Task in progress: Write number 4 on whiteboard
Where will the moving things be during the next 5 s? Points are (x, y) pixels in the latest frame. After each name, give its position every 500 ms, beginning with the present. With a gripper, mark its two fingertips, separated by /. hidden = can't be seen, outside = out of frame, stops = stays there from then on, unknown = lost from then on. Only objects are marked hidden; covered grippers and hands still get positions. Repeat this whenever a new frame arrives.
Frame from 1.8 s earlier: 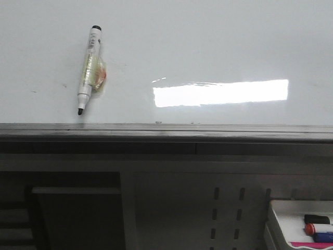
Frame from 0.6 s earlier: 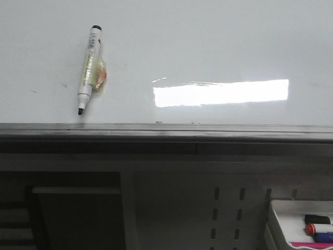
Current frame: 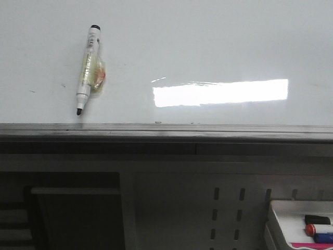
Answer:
white marker with taped red magnet: (90, 70) (90, 70) (90, 71) (91, 71) (96, 77) (107, 66) (111, 62) (108, 72) (130, 64) (159, 52) (187, 41)
left gripper: outside outside outside (98, 86)/(72, 92) (99, 100)/(78, 97) (95, 102)/(80, 92) (87, 107)/(75, 96) (81, 119)/(70, 107) outside outside outside
right gripper: outside outside outside outside outside (256, 78)/(252, 56) (180, 83)/(183, 60) (77, 92)/(82, 55) (105, 79)/(104, 41) (141, 62)/(142, 36) (178, 44)/(181, 31)

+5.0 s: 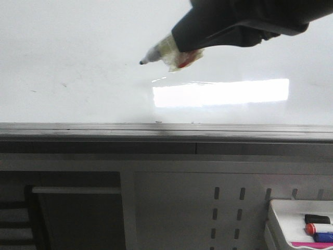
white marker with taped red magnet: (187, 41) (216, 12) (210, 17) (179, 46) (220, 52) (275, 24) (246, 3) (231, 20) (230, 52) (233, 86) (198, 67)
right gripper: (178, 44)/(181, 31) (210, 13)/(211, 5) (204, 19)/(206, 10) (171, 48)/(174, 37) (213, 54)/(216, 43) (270, 24)/(273, 14) (243, 2)/(245, 0) (226, 20)/(229, 12) (224, 51)/(227, 41) (225, 86)/(230, 74) (191, 70)/(189, 55)

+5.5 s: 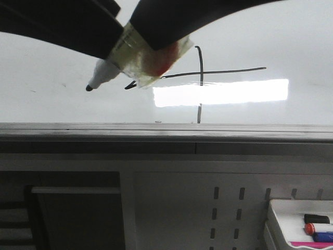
white marker with taped red magnet: (154, 34) (155, 42) (154, 56) (138, 50) (107, 30) (104, 33) (101, 36) (102, 39) (109, 42) (110, 42) (87, 33)
left gripper: (111, 51)/(118, 10) (134, 105)/(116, 82) (135, 113)/(117, 91) (127, 101)/(108, 84) (117, 67)/(94, 61) (116, 66)/(93, 64) (114, 65)/(93, 67) (116, 67)/(95, 70) (122, 71)/(101, 74) (123, 71)/(101, 74) (97, 62)/(77, 63)
right gripper: (148, 41)/(138, 22) (146, 49)/(136, 30) (142, 64)/(131, 45) (140, 67)/(129, 48) outside outside outside outside outside outside outside

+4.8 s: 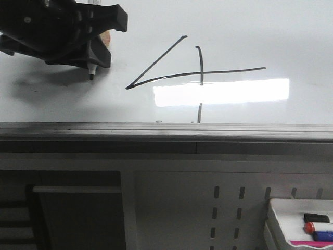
white marker with taped red magnet: (96, 34) (72, 31) (80, 33) (83, 35) (86, 37) (88, 39) (85, 42) (83, 45) stops
left gripper: (108, 63)/(87, 65) (82, 60)/(60, 60) (91, 63)/(69, 64) (91, 63)/(69, 64) (91, 63)/(69, 64) (93, 62)/(68, 63) (102, 56)/(62, 59) (111, 51)/(56, 55) outside outside outside

